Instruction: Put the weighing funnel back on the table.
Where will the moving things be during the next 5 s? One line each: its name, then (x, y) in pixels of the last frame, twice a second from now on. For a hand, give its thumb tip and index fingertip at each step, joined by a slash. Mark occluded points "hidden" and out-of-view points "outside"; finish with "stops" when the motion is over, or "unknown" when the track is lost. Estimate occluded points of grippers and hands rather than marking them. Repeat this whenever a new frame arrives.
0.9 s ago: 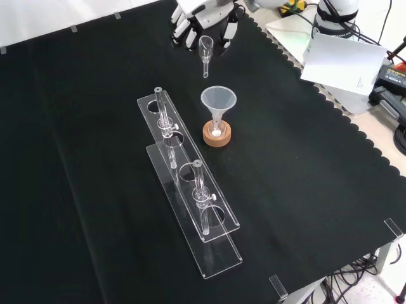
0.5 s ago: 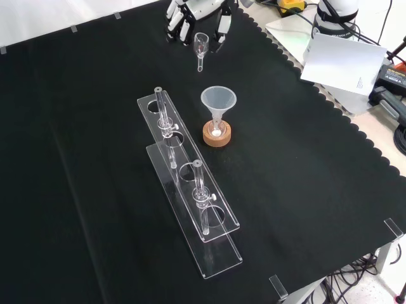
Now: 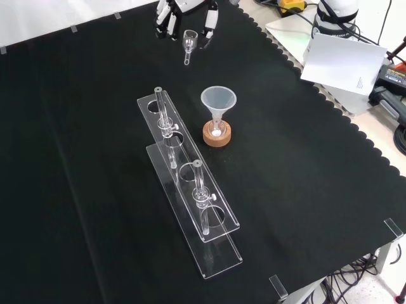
glass weighing funnel: (189, 44) (178, 48) (167, 52) (157, 58) (155, 70) (153, 82) (150, 93) (150, 97) (150, 100) (149, 103) (147, 105)
five-fingered robot hand: (200, 48)/(180, 42) (189, 52)/(169, 46) (178, 57)/(158, 50) (169, 62)/(149, 56) (167, 74)/(147, 68) (165, 86)/(145, 80) (162, 95)/(143, 91) (161, 98)/(142, 95) (161, 101)/(141, 98) (161, 104)/(139, 101) (162, 105)/(136, 106)

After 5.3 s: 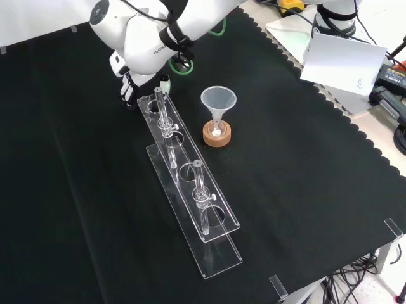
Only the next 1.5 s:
five-fingered robot hand: (162, 106)/(134, 108) (166, 97)/(133, 97) (171, 88)/(132, 86) (176, 79)/(131, 75)

